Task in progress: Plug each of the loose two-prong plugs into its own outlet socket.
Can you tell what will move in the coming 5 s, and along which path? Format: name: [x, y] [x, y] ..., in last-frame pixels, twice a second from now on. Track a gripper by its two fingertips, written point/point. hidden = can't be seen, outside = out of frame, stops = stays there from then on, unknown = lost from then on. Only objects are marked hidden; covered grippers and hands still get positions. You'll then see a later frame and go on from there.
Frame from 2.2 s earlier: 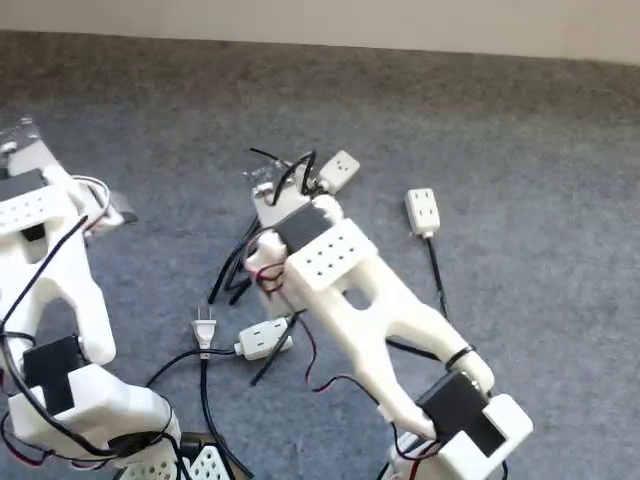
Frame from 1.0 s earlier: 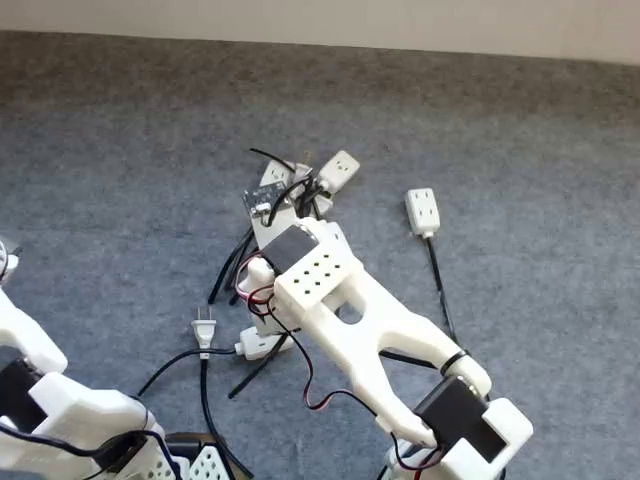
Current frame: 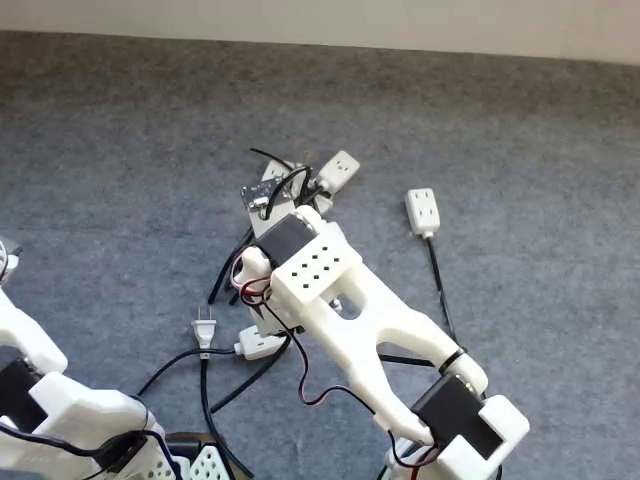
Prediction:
white outlet socket with black cord: [263, 339] [263, 339] [264, 338] [264, 337] [264, 331] [263, 317] [262, 305] stops
left gripper: [22, 249]/[0, 270] [27, 254]/[0, 274] [27, 254]/[0, 274] [27, 254]/[0, 274] [28, 255]/[0, 275] [30, 257]/[0, 278] [32, 258]/[0, 280] [33, 259]/[0, 281] [35, 261]/[0, 284] [38, 263]/[0, 286] [40, 265]/[0, 289]
right gripper: [295, 324]/[312, 313] [284, 334]/[301, 323] [287, 330]/[304, 319] [287, 330]/[304, 319] [286, 326]/[303, 315] [284, 315]/[301, 304] [287, 299]/[305, 289] [300, 290]/[318, 280] [303, 297]/[321, 287] [302, 292]/[320, 282] [300, 288]/[318, 278]

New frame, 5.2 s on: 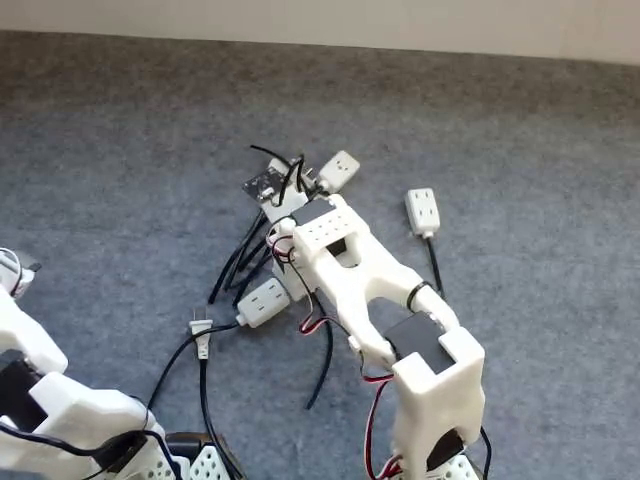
left gripper: [41, 266]/[0, 290] [78, 276]/[10, 300] [178, 268]/[85, 279] [250, 295]/[143, 288] [269, 293]/[161, 291] [273, 285]/[164, 289] [257, 262]/[144, 272] [162, 194]/[55, 219] [84, 193]/[6, 229] [66, 197]/[0, 236] [73, 197]/[1, 235]
right gripper: [300, 286]/[318, 276] [308, 291]/[326, 281] [315, 283]/[333, 274] [312, 321]/[330, 314] [308, 332]/[327, 324] [310, 325]/[329, 316] [309, 312]/[329, 304] [304, 283]/[323, 277] [287, 265]/[306, 260] [280, 265]/[299, 260] [282, 279]/[301, 272]

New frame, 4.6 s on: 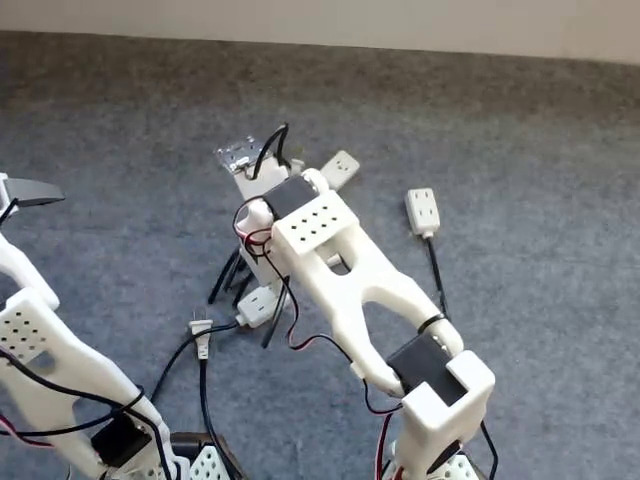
white outlet socket with black cord: [264, 303] [265, 305] [266, 308] [268, 311] [275, 315] [281, 319] [281, 319] [268, 313] [168, 150] [28, 137] [44, 172]
white two-prong plug with black cord: hidden hidden hidden hidden hidden [308, 329] [308, 329] [299, 325] [210, 164] [60, 137] [73, 164]
left gripper: [65, 197]/[0, 236] [75, 197]/[2, 235] [84, 198]/[4, 233] [108, 213]/[24, 240] [187, 286]/[121, 279] [266, 359]/[218, 318] [284, 353]/[260, 312] [272, 328]/[254, 308] [178, 165]/[152, 152] [40, 146]/[13, 142] [52, 194]/[24, 178]
right gripper: [279, 266]/[298, 261] [282, 282]/[302, 275] [285, 297]/[305, 289] [300, 312]/[321, 302] [363, 320]/[388, 314] [425, 328]/[455, 326] stops

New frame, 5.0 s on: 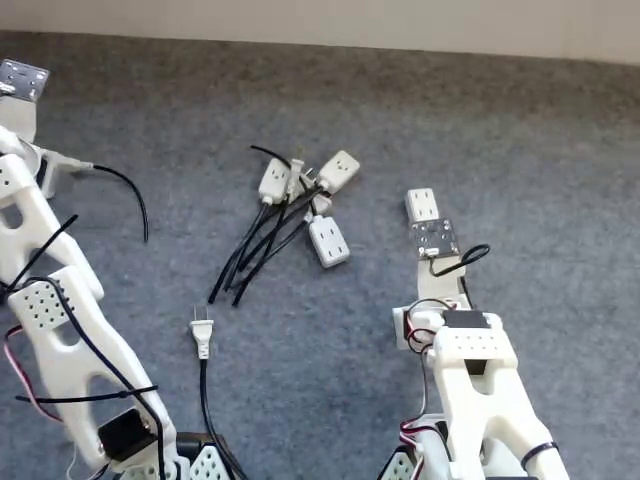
left gripper: [52, 194]/[24, 178] [155, 195]/[123, 177] [257, 196]/[222, 176] [304, 201]/[276, 181] [313, 208]/[298, 190] [305, 231]/[301, 196] [297, 255]/[304, 203] [316, 269]/[322, 220] [317, 266]/[324, 220] [314, 234]/[316, 204] [314, 223]/[311, 203]
right gripper: [425, 333]/[455, 331] [427, 333]/[457, 331] [429, 333]/[459, 331] [463, 339]/[491, 343] [518, 350]/[543, 364] [512, 350]/[537, 363] [505, 350]/[531, 363] [502, 348]/[528, 361] stops

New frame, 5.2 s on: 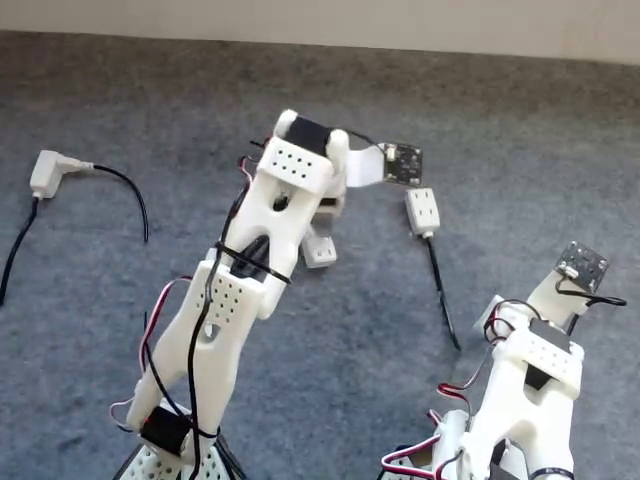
white outlet socket with black cord: [317, 243] [318, 245] [320, 247] [307, 209] [286, 144] [264, 79] [275, 154] [294, 263] [307, 348] [297, 330] [295, 324]
left gripper: [312, 226]/[308, 205] [311, 238]/[310, 212] [310, 250]/[311, 219] [295, 223]/[292, 192] [270, 169]/[259, 141] [245, 116]/[227, 90] [255, 187]/[241, 159] [273, 288]/[267, 257] [279, 359]/[276, 325] [235, 301]/[214, 273] [254, 308]/[234, 281]
right gripper: [497, 348]/[524, 360] [496, 347]/[523, 359] [495, 346]/[522, 358] [493, 347]/[520, 358] [492, 348]/[519, 359] [490, 349]/[517, 360] [488, 349]/[515, 360] [484, 350]/[512, 359] stops

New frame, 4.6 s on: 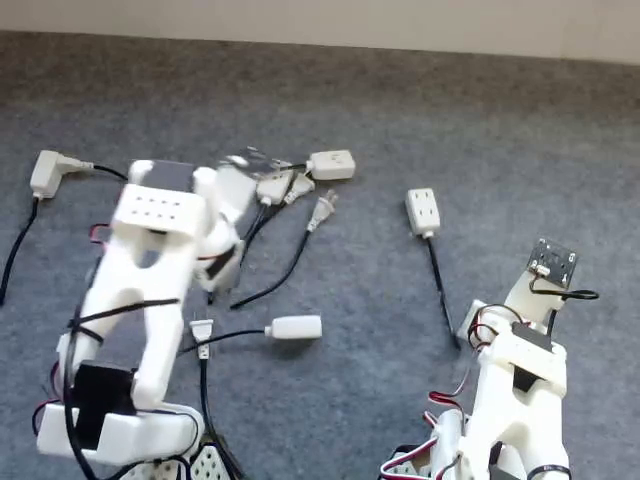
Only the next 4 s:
white outlet socket with black cord: [295, 327] [294, 324] [287, 341] [275, 378] hidden hidden [278, 355] stops
left gripper: [226, 290]/[202, 262] [260, 312]/[242, 285] [280, 347]/[270, 321] [259, 381]/[259, 353] [237, 384]/[237, 351] [232, 377]/[230, 344] [243, 363]/[238, 332] [246, 363]/[243, 332] [247, 367]/[246, 335]

